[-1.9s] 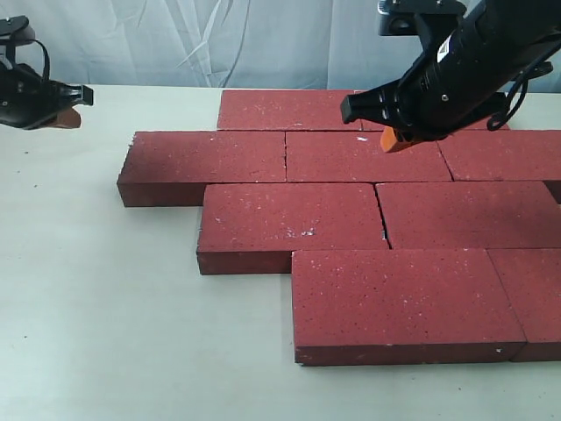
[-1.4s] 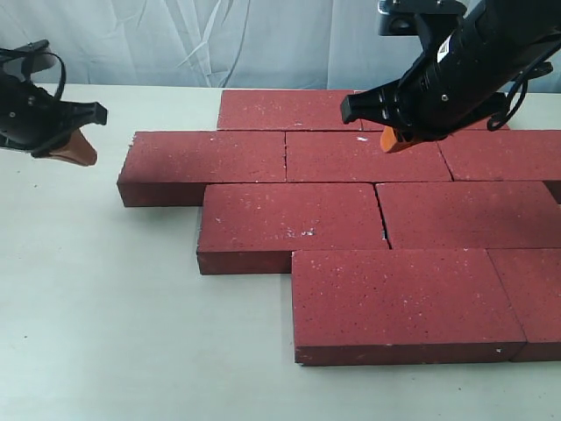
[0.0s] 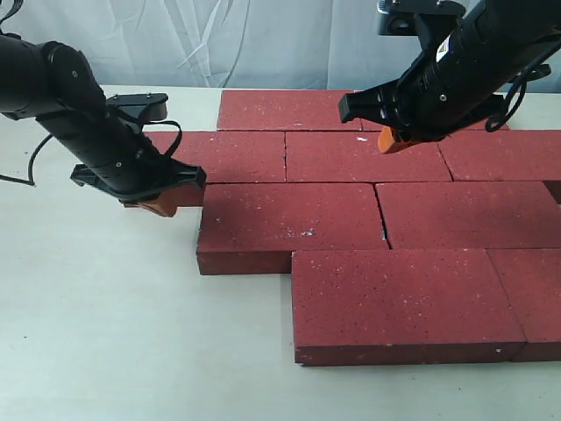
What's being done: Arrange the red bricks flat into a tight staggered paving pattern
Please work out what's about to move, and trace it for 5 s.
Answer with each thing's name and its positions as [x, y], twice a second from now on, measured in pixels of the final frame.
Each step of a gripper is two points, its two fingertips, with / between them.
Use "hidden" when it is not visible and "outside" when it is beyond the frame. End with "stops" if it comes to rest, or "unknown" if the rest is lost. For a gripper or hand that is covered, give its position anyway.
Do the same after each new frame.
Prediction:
robot's left gripper: [173, 212]/[173, 212] [196, 233]/[196, 233] [194, 231]/[195, 232] [157, 189]/[157, 189] [79, 128]/[80, 128] [43, 60]/[43, 60] [25, 38]/[26, 38] [24, 35]/[25, 35] stops
robot's right gripper: [382, 147]/[382, 147] [381, 147]/[381, 147] [381, 147]/[381, 147] [371, 148]/[371, 148] [372, 147]/[372, 147] [447, 124]/[447, 124] outside outside outside outside outside

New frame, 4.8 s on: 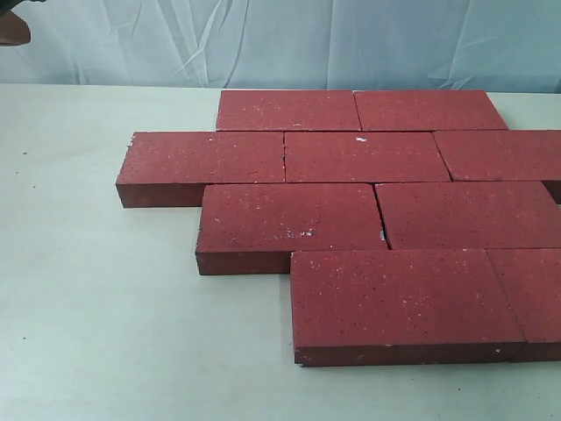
robot's left gripper: [26, 33]/[26, 33] [26, 33]/[26, 33] [26, 33]/[26, 33] [26, 33]/[26, 33] [26, 33]/[26, 33] [26, 33]/[26, 33] [26, 33]/[26, 33] [26, 33]/[26, 33] outside outside outside

